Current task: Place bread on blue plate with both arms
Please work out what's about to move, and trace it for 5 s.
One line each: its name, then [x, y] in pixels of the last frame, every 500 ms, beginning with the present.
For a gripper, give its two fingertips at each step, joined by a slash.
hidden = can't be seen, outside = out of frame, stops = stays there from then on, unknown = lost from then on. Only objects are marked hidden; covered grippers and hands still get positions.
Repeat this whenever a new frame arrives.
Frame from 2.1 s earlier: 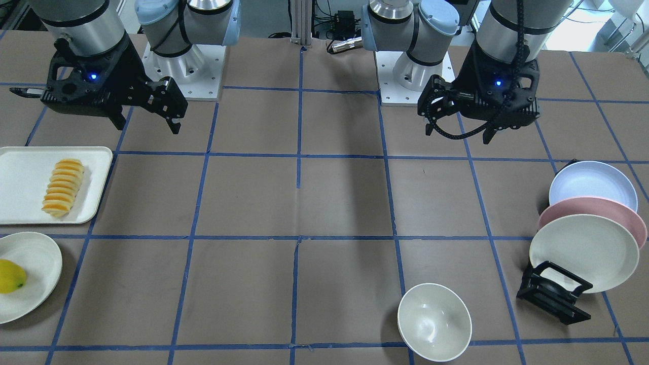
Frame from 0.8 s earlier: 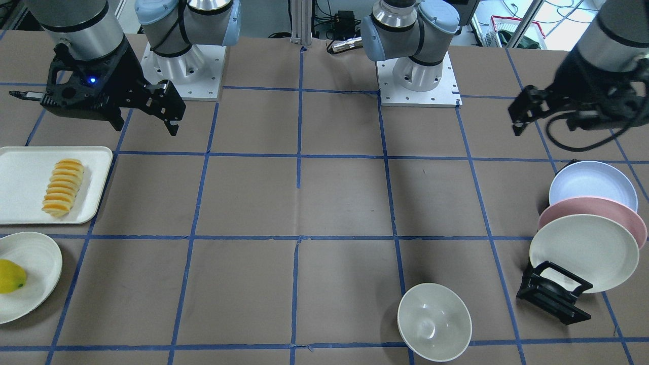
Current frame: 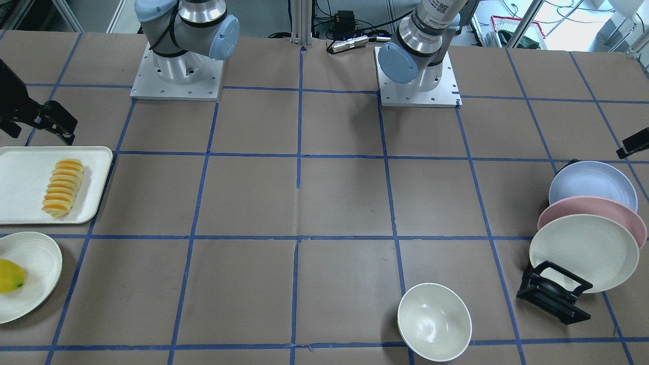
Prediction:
sliced yellow bread loaf: [63, 188] [63, 188] [63, 188] [63, 188] [62, 187] [59, 178] [55, 169] [54, 160] [86, 156] [115, 154] [139, 157]
light blue plate: [593, 192] [593, 192] [593, 192] [590, 191] [587, 188] [586, 168] [585, 148] [577, 131] [473, 165] [382, 193] [325, 208]
robot's left gripper: outside/[620, 155] [631, 165]/[603, 178] [628, 174]/[601, 188] [621, 178]/[611, 183] [621, 180]/[621, 180] [638, 172]/[638, 172] outside [627, 117]/[627, 117] [530, 153]/[530, 153] [417, 193]/[417, 193] [359, 209]/[359, 209]
robot's right gripper: [71, 142]/[21, 135] [50, 160]/[5, 157] [65, 171]/[24, 168] [74, 184]/[37, 181] [78, 188]/[43, 185] [73, 186]/[56, 185] [51, 174]/[45, 174] [59, 160]/[54, 160] [94, 154]/[89, 154] [123, 155]/[118, 154] [143, 155]/[138, 154]

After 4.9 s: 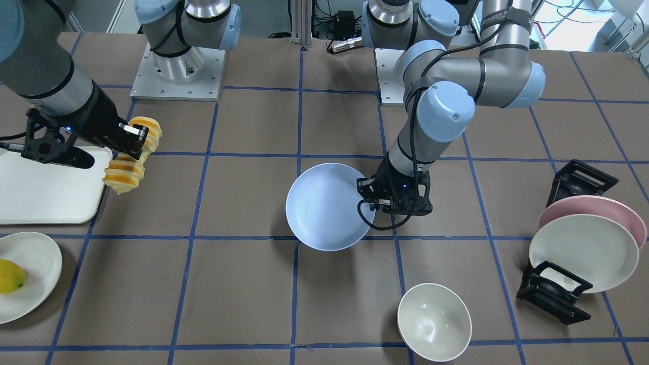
sliced yellow bread loaf: [133, 155] [153, 161] [186, 173] [237, 194] [275, 201] [302, 206] stops
light blue plate: [330, 207] [313, 211] [306, 213] stops
robot's left gripper: [373, 206]/[373, 206] [341, 213]/[341, 213] [377, 219]/[344, 218] [429, 173]/[383, 168] [454, 130]/[406, 124] [456, 132]/[408, 127] stops
robot's right gripper: [139, 155]/[134, 154] [155, 159]/[150, 158] [187, 171]/[182, 170] [242, 192]/[237, 191] [294, 205]/[290, 204] [307, 205]/[303, 205] [308, 205]/[302, 204] [323, 204]/[291, 203] [323, 202]/[286, 200] [263, 192]/[221, 187] [181, 157]/[134, 148]

